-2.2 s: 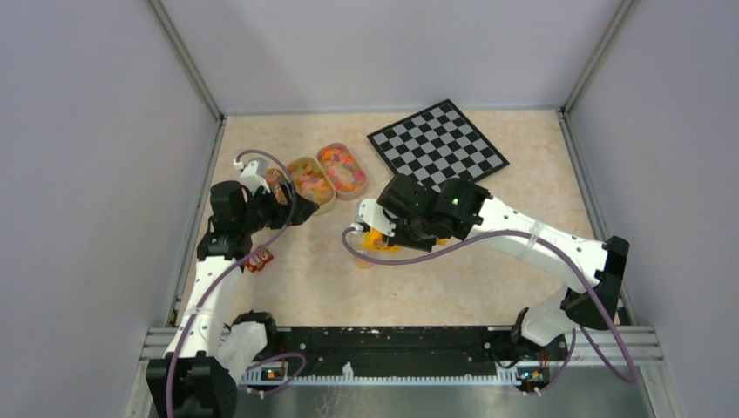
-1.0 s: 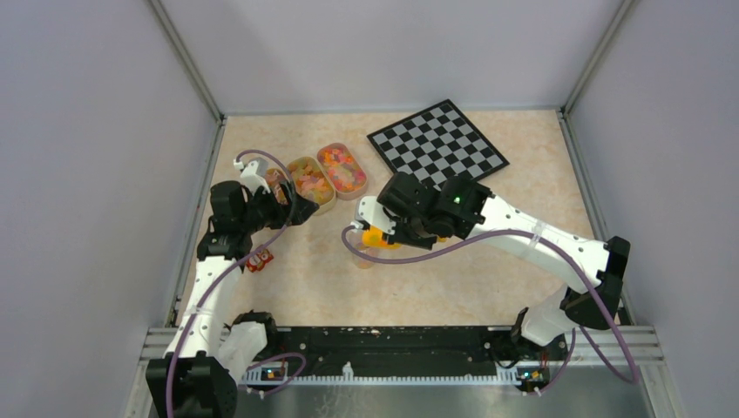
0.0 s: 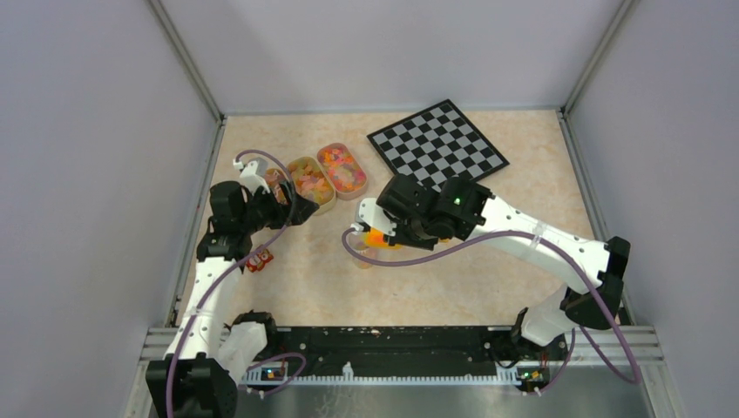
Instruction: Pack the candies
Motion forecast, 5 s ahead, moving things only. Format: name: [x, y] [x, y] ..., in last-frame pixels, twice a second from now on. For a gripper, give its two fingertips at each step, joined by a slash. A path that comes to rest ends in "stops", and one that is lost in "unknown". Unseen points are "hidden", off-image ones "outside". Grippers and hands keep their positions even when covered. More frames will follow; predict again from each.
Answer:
orange plastic scoop: [396, 239] [396, 239] [398, 240] [392, 233] [372, 208] [354, 182] [348, 172] [348, 175] [347, 176] [346, 180] [344, 187]
robot's left gripper: [294, 208]/[317, 205] [294, 208]/[316, 205] [294, 208]/[316, 204] [292, 211]/[315, 206] [296, 196]/[317, 192] [298, 179]/[313, 176] [299, 157]/[317, 158] [311, 168]/[321, 161] [312, 168]/[319, 164] [318, 186]/[326, 174] [324, 182]/[324, 182]
robot's right gripper: [417, 240]/[418, 231] [417, 240]/[418, 231] [417, 240]/[418, 231] [423, 244]/[424, 235] [400, 222]/[402, 213] [377, 198]/[381, 191] [372, 185]/[377, 179] [369, 188]/[374, 182] [364, 187]/[368, 181] [367, 192]/[371, 186] [366, 197]/[369, 191]

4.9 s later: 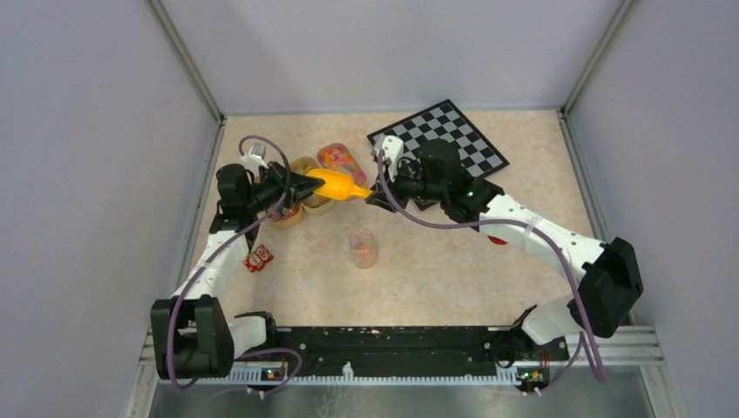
orange plastic scoop: [344, 187] [347, 189] [349, 191] [349, 182] [343, 177] [334, 181] [323, 182] stops
robot's left gripper: [324, 181]/[324, 181] [328, 183]/[328, 183] [327, 187]/[327, 187] [325, 195]/[326, 177] [265, 149]/[284, 132] [264, 144]/[280, 133] [275, 153]/[284, 146] [283, 150]/[290, 143] stops
robot's right gripper: [366, 198]/[369, 191] [372, 212]/[376, 190] [373, 201]/[375, 190] [372, 193]/[374, 185] [361, 185]/[366, 179] [341, 184]/[347, 179] [330, 184]/[335, 179] [328, 190]/[333, 185] stops

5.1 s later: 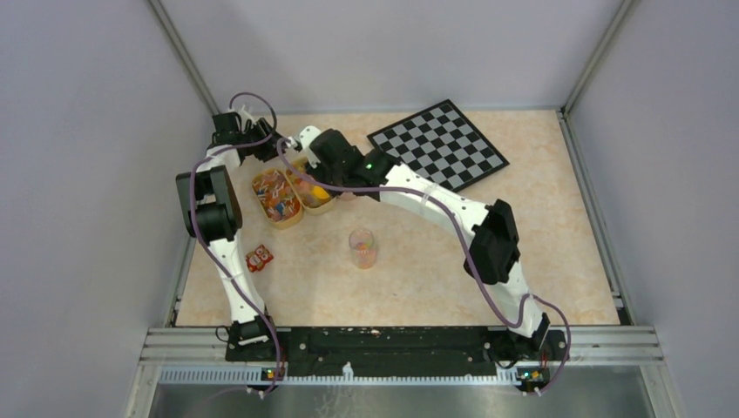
orange plastic scoop: [320, 185] [317, 187] [314, 188] [312, 189] [316, 192] [314, 175] [343, 166] [380, 185] [401, 222] [403, 237] [402, 240]
robot's left gripper: [284, 150]/[292, 143] [284, 150]/[292, 144] [284, 151]/[291, 144] [285, 152]/[292, 145] [285, 153]/[292, 146] [282, 153]/[295, 140] [267, 123]/[283, 108] [292, 160]/[312, 150] [299, 201]/[322, 197] [293, 207]/[318, 204] [292, 207]/[317, 204]
robot's right gripper: [324, 187]/[329, 181] [320, 193]/[325, 188] [333, 205]/[338, 200] [329, 203]/[334, 199] [334, 209]/[339, 204] [331, 195]/[336, 190] [358, 174]/[363, 169] [410, 202]/[414, 195] [439, 234]/[442, 226] [435, 247]/[437, 239] [433, 248]/[434, 240]

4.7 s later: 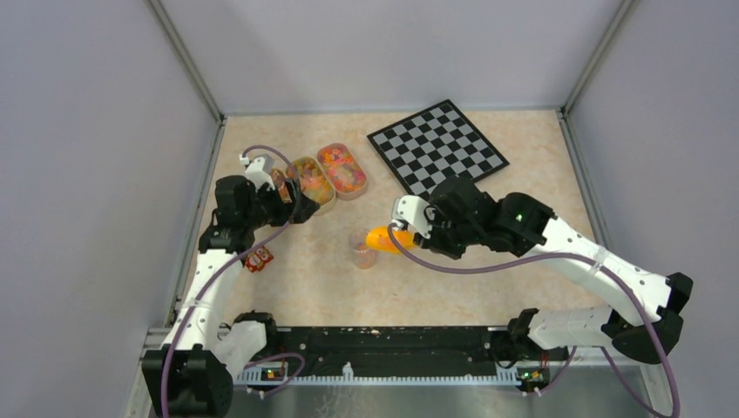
orange plastic scoop: [402, 240] [403, 240] [404, 239] [403, 239] [403, 238] [400, 235] [390, 225] [392, 244] [400, 281] [404, 304] [391, 307]
robot's left gripper: [292, 207]/[317, 204] [292, 207]/[317, 204] [292, 207]/[317, 205] [292, 207]/[317, 205] [292, 207]/[317, 205] [289, 207]/[315, 204] [281, 205]/[307, 198] [276, 214]/[300, 199] [297, 254]/[300, 250] [316, 299]/[316, 299] [324, 313]/[324, 313]
robot's right gripper: [433, 248]/[435, 239] [432, 249]/[434, 240] [431, 244]/[432, 236] [429, 243]/[430, 234] [428, 241]/[430, 232] [428, 238]/[430, 230] [425, 230]/[426, 221] [423, 244]/[425, 235] [435, 295]/[435, 286] [430, 303]/[429, 295] [413, 310]/[412, 301]

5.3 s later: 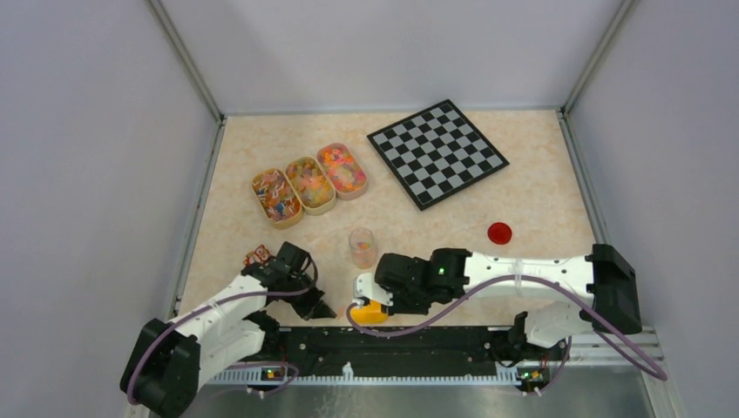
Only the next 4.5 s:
orange plastic scoop: [382, 308] [381, 305] [381, 302] [380, 299] [379, 295] [376, 294] stops
small pink candy: [341, 312] [343, 307] [343, 304] [339, 302] [336, 300] [335, 300] [335, 300] [333, 298] [331, 296] hidden
robot's left gripper: [334, 314]/[334, 314] [345, 313]/[345, 313] [325, 297]/[325, 297] [323, 303]/[323, 303] [323, 307]/[323, 307] [324, 306]/[324, 306] [325, 306]/[325, 306] [326, 304]/[326, 304] [326, 301]/[326, 301] [325, 295]/[325, 295]
robot's right gripper: [408, 308]/[408, 300] [405, 306]/[405, 298] [407, 306]/[407, 298] [409, 300]/[408, 292] [407, 289]/[405, 281] [405, 288]/[403, 280] stops

